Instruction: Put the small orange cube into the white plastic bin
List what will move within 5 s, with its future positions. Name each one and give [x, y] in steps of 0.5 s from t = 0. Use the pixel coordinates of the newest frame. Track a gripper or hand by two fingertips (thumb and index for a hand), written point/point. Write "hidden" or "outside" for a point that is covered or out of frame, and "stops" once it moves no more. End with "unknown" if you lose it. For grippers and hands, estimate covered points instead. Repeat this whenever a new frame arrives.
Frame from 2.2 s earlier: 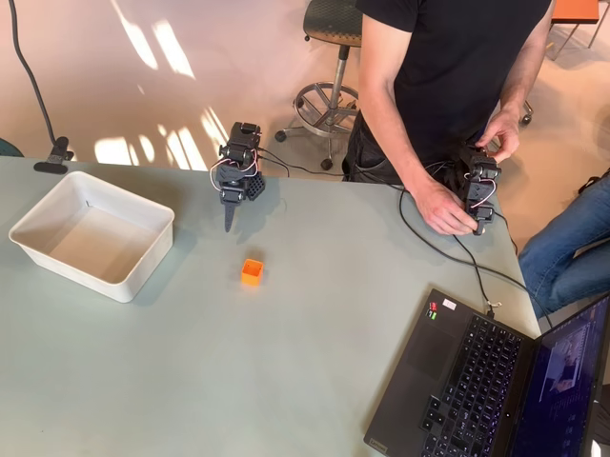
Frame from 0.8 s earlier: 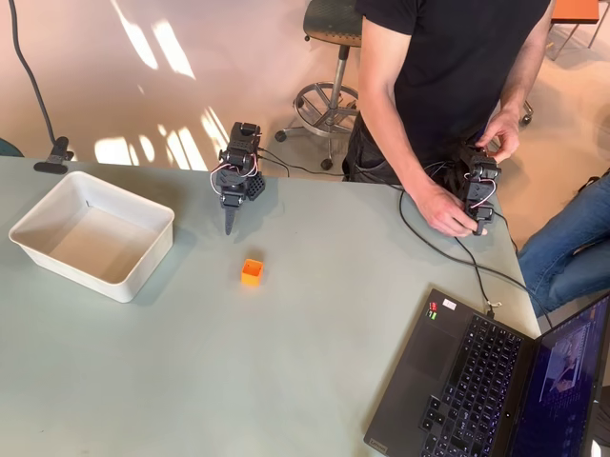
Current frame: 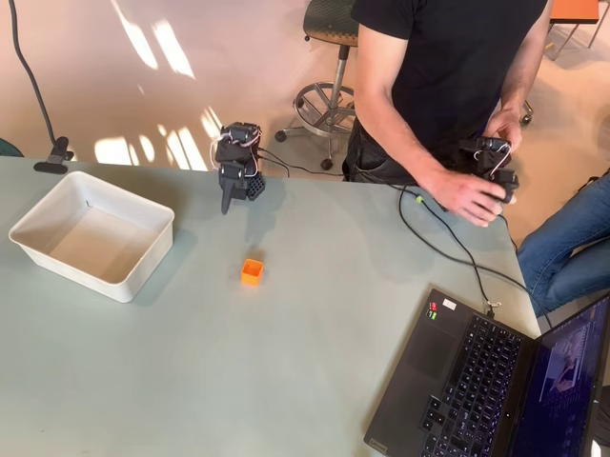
black robot gripper: [224, 214]/[226, 212] [236, 215]/[237, 212] [254, 248]/[254, 244] [249, 267]/[251, 259] [246, 282]/[249, 270] [246, 281]/[249, 268] [247, 279]/[250, 267] [248, 274]/[250, 263] [249, 268]/[251, 259] [255, 274]/[256, 262] [255, 274]/[256, 264]
human hand on the left: [514, 199]/[504, 195] [544, 217]/[535, 212] [544, 248]/[531, 244] [538, 267]/[525, 263] [531, 281]/[519, 278] [524, 275]/[514, 277] [518, 269]/[510, 276] [525, 267]/[515, 270] [533, 264]/[519, 264] [534, 278]/[519, 269] [522, 268]/[511, 271]
human hand on the right: [484, 139]/[505, 152] [493, 130]/[519, 144] [507, 138]/[529, 160] [518, 153]/[534, 176] [526, 165]/[539, 189] [527, 167]/[539, 191] [528, 169]/[539, 193] [525, 161]/[538, 187] [522, 154]/[538, 180] [528, 162]/[541, 188] [530, 167]/[540, 192]

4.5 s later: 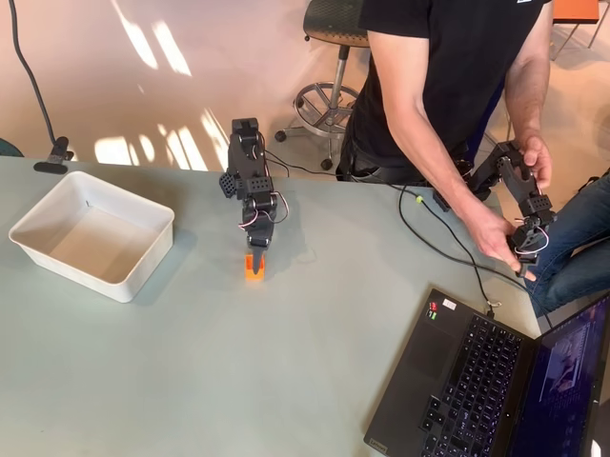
small orange cube: [254, 267] [254, 263] [240, 251] [222, 238] [181, 217] [147, 217] [121, 227] [113, 262] [111, 276] stops
black robot gripper: [255, 274]/[256, 262] [255, 274]/[256, 264] [239, 264]/[241, 255] [219, 252]/[223, 243] [173, 229]/[180, 221] [136, 229]/[147, 221] [116, 225]/[130, 218] [150, 195]/[166, 194] [196, 174]/[206, 174] [224, 174]/[228, 173] [234, 199]/[235, 196]
human hand on the left: [534, 278]/[519, 269] [522, 268]/[511, 271] [511, 256]/[500, 259] [499, 244]/[487, 243] [480, 221]/[466, 217] [451, 236]/[438, 227] [439, 242]/[427, 230] [493, 202]/[480, 195] [523, 177]/[509, 172] [521, 180]/[510, 177] [510, 201]/[501, 199]
human hand on the right: [528, 162]/[541, 188] [530, 167]/[540, 192] [523, 159]/[533, 183] [513, 148]/[525, 172] [506, 140]/[511, 167] [499, 149]/[496, 170] [495, 155]/[487, 170] [499, 145]/[503, 164] [499, 125]/[507, 146] [489, 120]/[499, 136] [478, 129]/[493, 142]

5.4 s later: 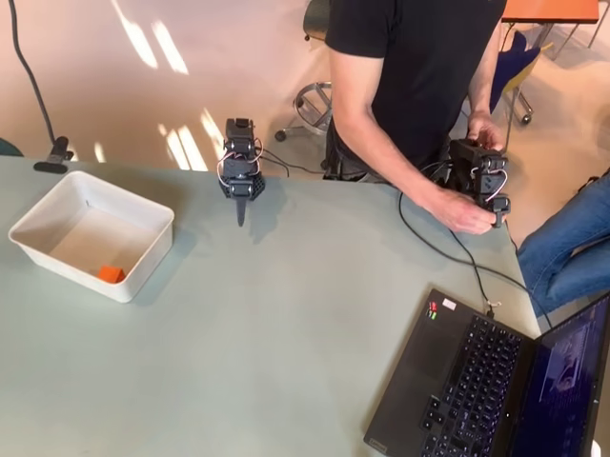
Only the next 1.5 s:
human hand on the left: [501, 220]/[495, 220] [497, 226]/[486, 227] [467, 210]/[474, 224] [413, 124]/[409, 136]
human hand on the right: [471, 137]/[491, 150] [470, 138]/[487, 154] [484, 150]/[498, 158] [464, 134]/[472, 141]

